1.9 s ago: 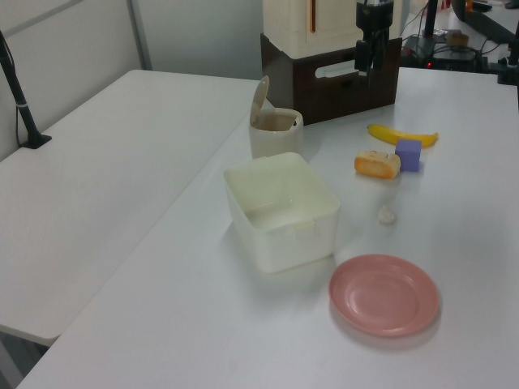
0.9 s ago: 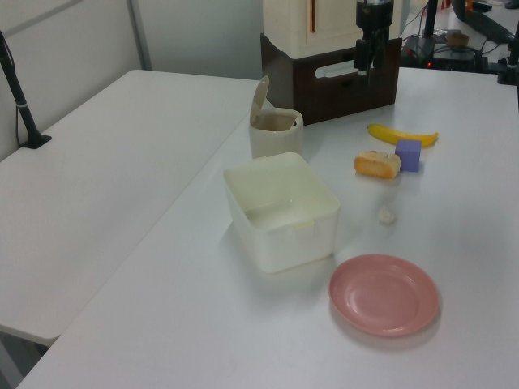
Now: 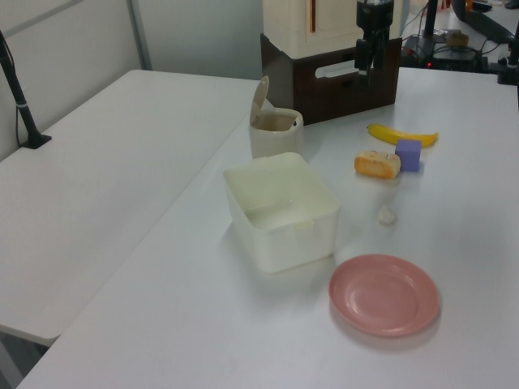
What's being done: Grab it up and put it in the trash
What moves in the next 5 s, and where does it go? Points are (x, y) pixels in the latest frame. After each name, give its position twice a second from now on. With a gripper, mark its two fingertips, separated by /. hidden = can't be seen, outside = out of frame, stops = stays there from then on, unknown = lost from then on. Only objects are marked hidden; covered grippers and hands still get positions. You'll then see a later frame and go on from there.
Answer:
crumpled white paper ball: (387, 216) (387, 216) (387, 216) (387, 216) (387, 216) (387, 216) (387, 216) (387, 216) (390, 216) (381, 204) (343, 143)
gripper: (377, 68)/(364, 84) (377, 71)/(364, 87) (381, 112)/(374, 131) (381, 161)/(377, 182) (385, 190)/(384, 211) (388, 207)/(388, 224) (383, 207)/(383, 220) (375, 192)/(374, 205) (387, 214)/(388, 227) (383, 212)/(384, 219) (324, 112)/(323, 118)

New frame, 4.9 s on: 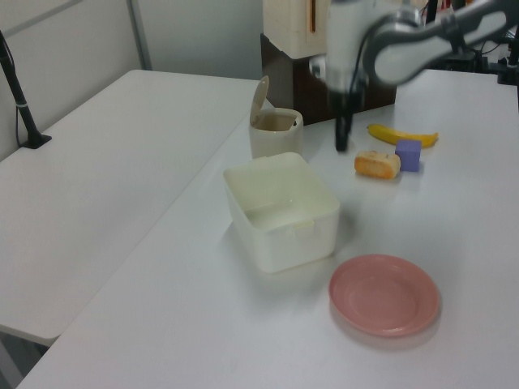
crumpled white paper ball: (346, 143) (335, 141) (335, 131) (352, 114) (353, 114) (353, 114) (353, 114) (353, 114) (353, 114) (351, 114) (344, 110)
gripper: (342, 147)/(341, 153) (303, 80)/(299, 85) (307, 81)/(287, 94) (316, 86)/(299, 103) (345, 80)/(326, 95) (361, 87)/(336, 94) (375, 91)/(350, 94) (374, 110)/(350, 113) (363, 104)/(340, 108) (357, 113)/(340, 118) (348, 110)/(342, 112)

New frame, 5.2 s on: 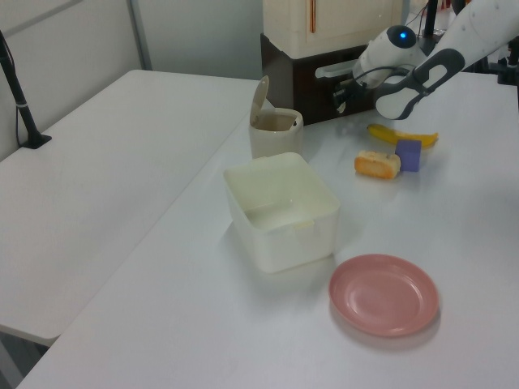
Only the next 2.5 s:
crumpled white paper ball: (340, 106) (318, 106) (297, 102) (289, 101) hidden hidden
gripper: (342, 105)/(336, 107) (320, 104)/(314, 106) (297, 100)/(290, 102) (294, 103)/(276, 109) (307, 106)/(281, 115) (363, 101)/(345, 120)

